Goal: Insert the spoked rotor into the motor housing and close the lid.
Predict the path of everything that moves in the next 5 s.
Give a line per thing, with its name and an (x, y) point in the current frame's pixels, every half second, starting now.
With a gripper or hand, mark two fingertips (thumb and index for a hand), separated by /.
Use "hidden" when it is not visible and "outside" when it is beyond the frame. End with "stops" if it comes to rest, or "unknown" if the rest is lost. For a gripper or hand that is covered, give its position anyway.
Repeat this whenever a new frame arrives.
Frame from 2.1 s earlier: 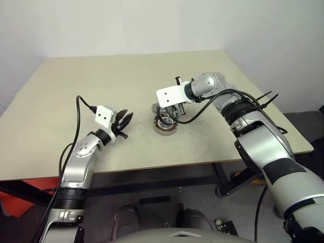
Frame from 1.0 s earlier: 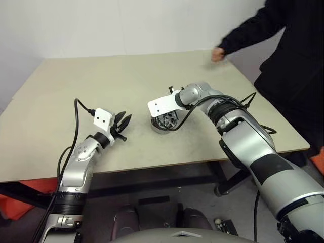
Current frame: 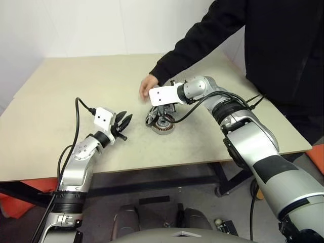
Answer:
spoked rotor: (151, 117) (136, 117) (116, 117) (116, 117) (116, 117) (116, 117) (125, 113) (127, 113) (131, 109) (146, 103) (167, 104)
round motor housing: (164, 124) (164, 124) (164, 124) (164, 124) (164, 124) (165, 124) (167, 124) (167, 124) (167, 124) (169, 125) (171, 127)
grey round lid: (164, 107) (164, 107) (165, 107) (165, 107) (165, 107) (165, 107) (168, 107) (168, 107) (168, 108) (170, 109) (173, 110)
left gripper: (127, 111)/(133, 114) (124, 110)/(130, 113) (120, 109)/(127, 111) (98, 114)/(104, 115) (102, 115)/(102, 118) (106, 118)/(105, 122) (119, 116)/(118, 119) (123, 117)/(122, 120) (127, 112)/(126, 115) (140, 105)/(139, 109) (160, 106)/(158, 110)
right gripper: (156, 118)/(159, 115) (165, 105)/(169, 101) (175, 90)/(180, 83) (178, 105)/(188, 95) (178, 114)/(188, 101) (180, 116)/(189, 102) (180, 115)/(189, 101) (180, 114)/(190, 100) (180, 113)/(190, 99) (185, 111)/(196, 97) (194, 113)/(204, 99)
human hand: (146, 95)/(143, 100) (158, 97)/(154, 99) (169, 86)/(163, 84) (289, 96)/(283, 99) (303, 100)/(297, 102) (316, 118)/(311, 116) outside outside outside outside outside

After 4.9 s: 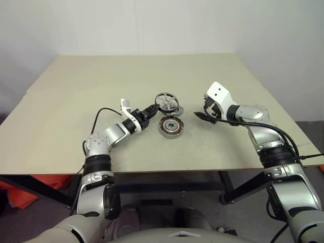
spoked rotor: (167, 102) (170, 112) (174, 122) (174, 124) (173, 126) (173, 126) (172, 126) (172, 126) (172, 126) (170, 126) (167, 125)
left gripper: (159, 104)/(157, 108) (163, 113)/(161, 117) (166, 122)/(165, 126) (167, 121)/(165, 127) (158, 115)/(155, 121) (144, 115)/(143, 119) (141, 115)/(140, 119) stops
right gripper: (193, 112)/(204, 98) (195, 114)/(205, 100) (196, 116)/(207, 102) (195, 115)/(205, 101) (194, 114)/(204, 100) (170, 124)/(179, 110) (169, 121)/(175, 115) (171, 120)/(175, 116) (180, 113)/(181, 108) (180, 129)/(177, 118) (178, 130)/(175, 120)

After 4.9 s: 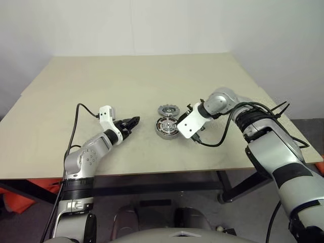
spoked rotor: (168, 126) (167, 121) (167, 116) (162, 115) (154, 118) (147, 121) (146, 121) (147, 121) (148, 121) (150, 120) (151, 120)
round motor housing: (168, 128) (166, 123) (165, 118) (160, 117) (154, 120) (147, 122) (146, 123) (147, 123) (148, 123) (150, 122) (151, 122)
grey round lid: (169, 110) (172, 111) (176, 111) (176, 114) (173, 117) (171, 121) (171, 123) (171, 123) (171, 123) (173, 121) (174, 120)
left gripper: (140, 117)/(139, 120) (139, 117)/(138, 121) (138, 117)/(137, 121) (136, 118)/(135, 121) (133, 118)/(132, 122) (130, 118)/(129, 122) (129, 118)/(128, 122) (132, 118)/(131, 123) (134, 120)/(133, 124) (133, 122)/(131, 126) (133, 122)/(131, 126)
right gripper: (179, 131)/(176, 120) (175, 128)/(172, 117) (171, 125)/(169, 113) (166, 125)/(164, 112) (159, 129)/(158, 114) (152, 132)/(152, 116) (152, 118)/(157, 116) (159, 125)/(168, 132) (160, 128)/(169, 135) (163, 119)/(167, 124) (167, 112)/(172, 122)

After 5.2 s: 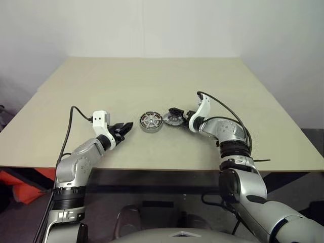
round motor housing: (151, 122) (148, 123) (149, 123) (148, 123) (147, 123) (147, 123) (147, 123) (147, 123) (146, 121) stops
grey round lid: (174, 119) (168, 113) (156, 129) (156, 129) (154, 130) (154, 130) (154, 130) (153, 128) (150, 121) (147, 119) (144, 117)
left gripper: (133, 123)/(132, 126) (133, 121)/(132, 125) (133, 121)/(131, 125) (132, 120)/(131, 125) (132, 121)/(130, 125) (131, 121)/(130, 125) (130, 121)/(129, 125) (130, 121)/(129, 125) (129, 124)/(128, 128) (127, 125)/(126, 129) (127, 126)/(126, 130)
right gripper: (169, 110)/(175, 121) (153, 99)/(161, 110) (139, 100)/(151, 111) (143, 104)/(150, 106) (152, 130)/(161, 114) (150, 134)/(159, 117) (148, 137)/(156, 120) (149, 133)/(156, 120) (146, 126)/(154, 114) (142, 122)/(151, 111) (139, 120)/(147, 110)

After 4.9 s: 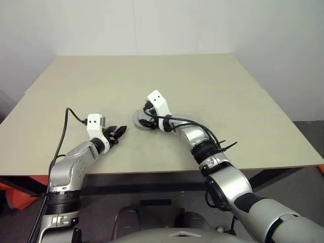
left gripper: (127, 126)/(126, 130) (127, 126)/(126, 130) (126, 127)/(125, 131) (126, 128)/(125, 132) (126, 125)/(125, 129) (126, 110)/(126, 114) (138, 112)/(138, 117) (138, 115)/(137, 120) stops
right gripper: (139, 120)/(147, 110) (138, 120)/(146, 110) (137, 119)/(145, 109) (136, 118)/(144, 108) (138, 120)/(145, 109) (140, 120)/(147, 110) (140, 120)/(147, 110) (141, 121)/(149, 109) (146, 114)/(158, 103) (158, 115)/(169, 118) (156, 113)/(166, 123)

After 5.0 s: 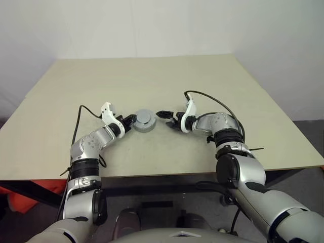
round motor housing: (144, 121) (142, 121) (138, 120) (136, 116) (136, 113) (136, 112) (136, 111) (132, 95) (129, 88) (126, 80) (123, 86)
grey round lid: (144, 118) (142, 118) (138, 116) (135, 112) (132, 110) (133, 109) (134, 108) (131, 91) (128, 83) (125, 75) (122, 81)
left gripper: (136, 115)/(136, 120) (134, 114)/(134, 119) (130, 114)/(130, 119) (126, 113)/(127, 118) (125, 115)/(127, 120) (127, 116)/(129, 120) (124, 114)/(124, 119) (115, 111)/(116, 115) (112, 102)/(114, 110) (108, 92)/(112, 105) (114, 90)/(120, 103)
right gripper: (156, 113)/(166, 123) (141, 116)/(151, 126) (135, 115)/(147, 125) (137, 110)/(146, 119) (136, 107)/(145, 116) (137, 106)/(145, 114) (141, 104)/(144, 113) (140, 90)/(142, 100) (139, 83)/(139, 94) (137, 75)/(137, 88) (134, 80)/(135, 93)

